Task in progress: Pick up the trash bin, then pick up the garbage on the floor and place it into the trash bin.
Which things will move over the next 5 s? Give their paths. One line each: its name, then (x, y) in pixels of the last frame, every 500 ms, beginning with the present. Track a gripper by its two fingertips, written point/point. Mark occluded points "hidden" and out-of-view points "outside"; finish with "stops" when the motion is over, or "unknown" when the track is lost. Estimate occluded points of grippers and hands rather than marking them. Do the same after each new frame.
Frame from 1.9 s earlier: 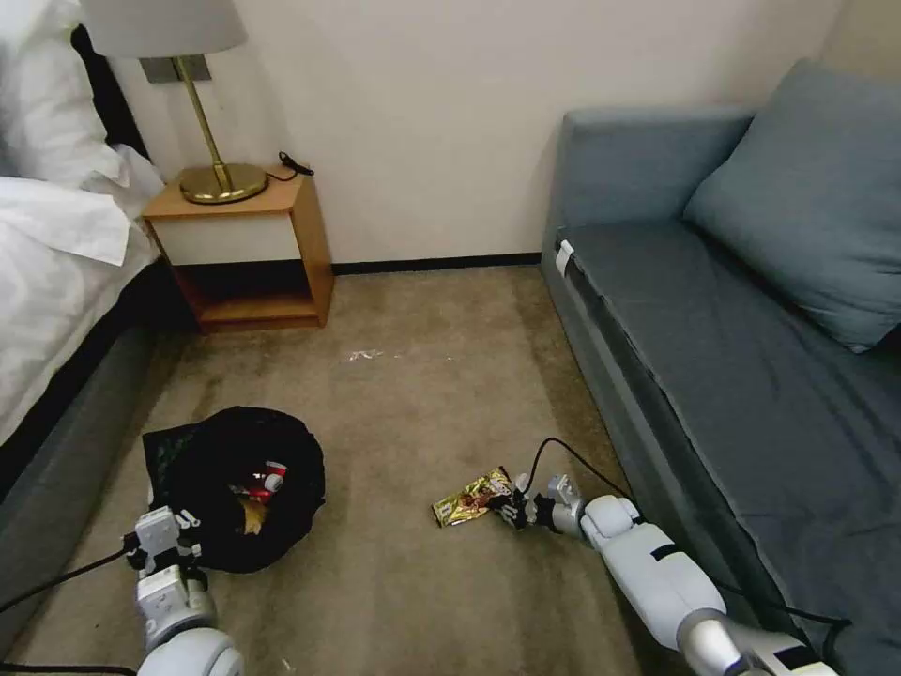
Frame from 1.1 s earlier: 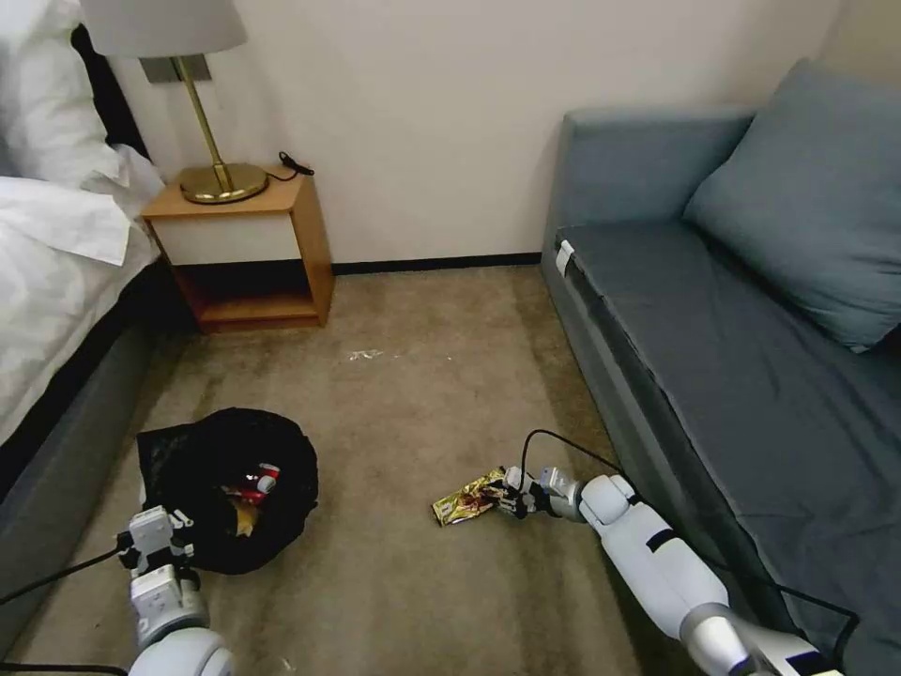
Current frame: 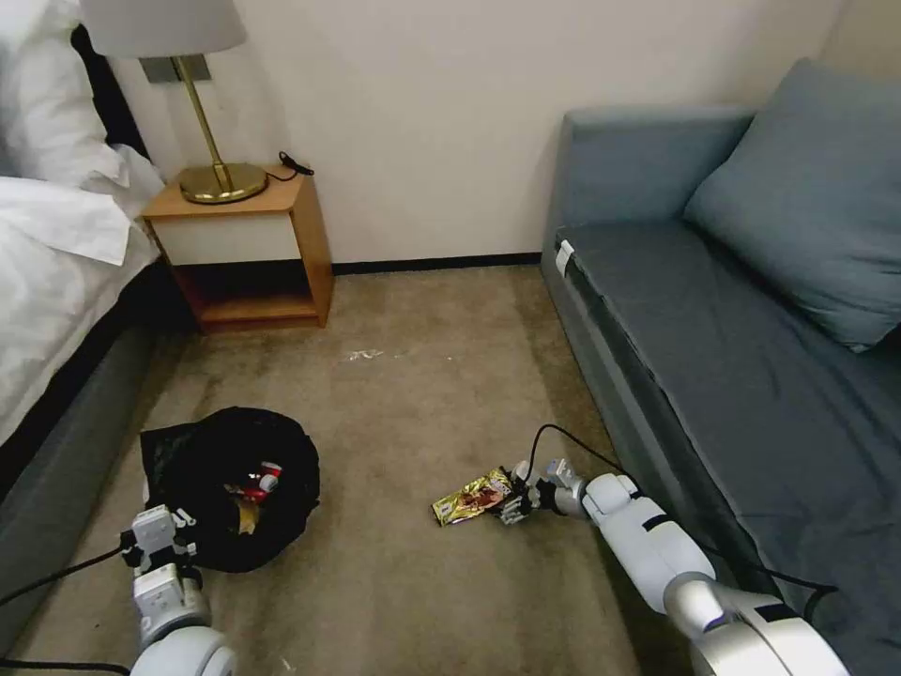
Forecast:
gold snack wrapper: (473, 497) (469, 499) (463, 494) (458, 489) (455, 484) (463, 482) stops
robot's right gripper: (509, 475)/(488, 509) (508, 483)/(493, 510) (502, 473)/(484, 505) (497, 465)/(479, 503) (483, 466)/(467, 500) (492, 481)/(484, 497) (495, 468)/(478, 505) (503, 457)/(483, 494) (500, 456)/(479, 493) (501, 453)/(480, 489) (496, 467)/(485, 485)

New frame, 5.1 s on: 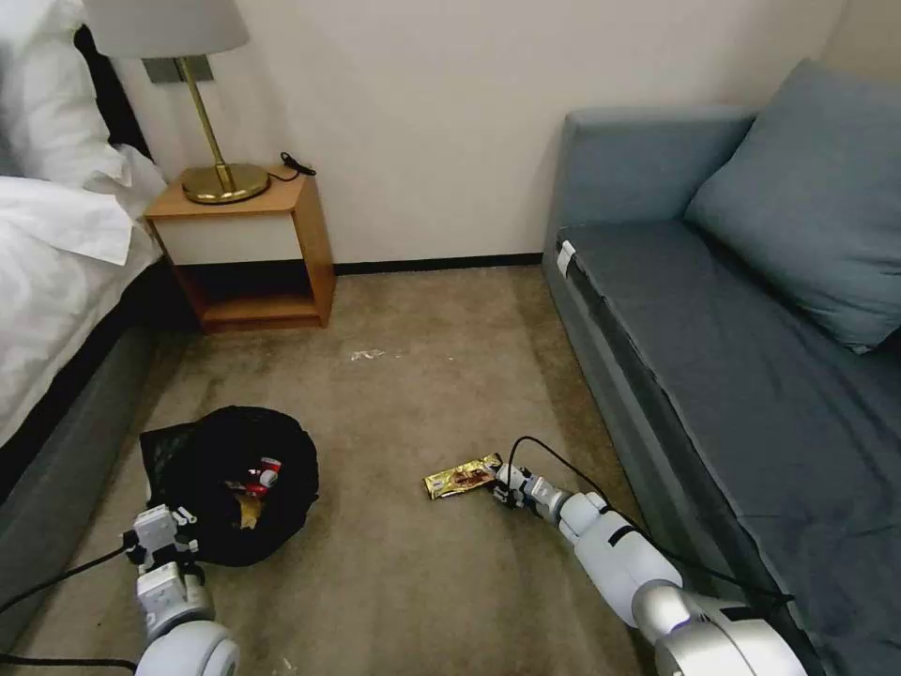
white trash bin with black liner: (234, 484) (234, 482) (241, 475) (248, 469) (257, 462) (261, 463) (265, 463) (265, 460) (266, 462) (265, 470) (261, 473)
gold snack wrapper: (463, 477) (469, 479) (421, 432) (365, 398) (294, 415) (300, 426) (306, 437) (298, 430) (290, 426) (278, 430) (265, 428)
robot's left gripper: (159, 489)/(161, 488) (159, 486)/(162, 485) (163, 481)/(166, 480) (174, 469)/(176, 468) (183, 460)/(186, 459) (194, 464)/(196, 463) (193, 465)/(196, 464) (191, 470)/(193, 469) (201, 488)/(203, 486) (201, 505)/(203, 503) (165, 501)/(188, 483)
robot's right gripper: (496, 469)/(487, 484) (496, 479)/(495, 481) (471, 452)/(471, 453) (369, 418)/(369, 418) (297, 452)/(297, 453) (325, 462)/(318, 470) (346, 448)/(323, 481) (363, 416)/(328, 465) (474, 339)/(436, 365) (505, 343)/(467, 369) (495, 344)/(457, 371)

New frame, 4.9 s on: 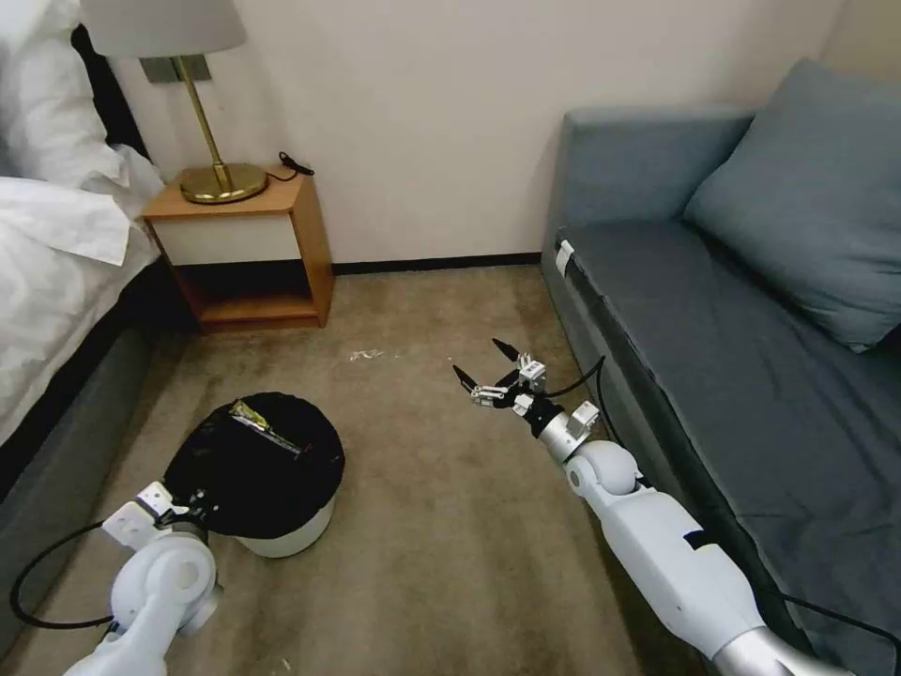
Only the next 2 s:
robot's left gripper: (188, 505)/(202, 493) (108, 495)/(165, 463) (116, 412)/(201, 386) (158, 397)/(232, 375) (164, 403)/(236, 382)
robot's right gripper: (495, 342)/(457, 368) (517, 339)/(475, 360) (573, 360)/(528, 363) (601, 391)/(555, 389) (600, 393)/(555, 391)

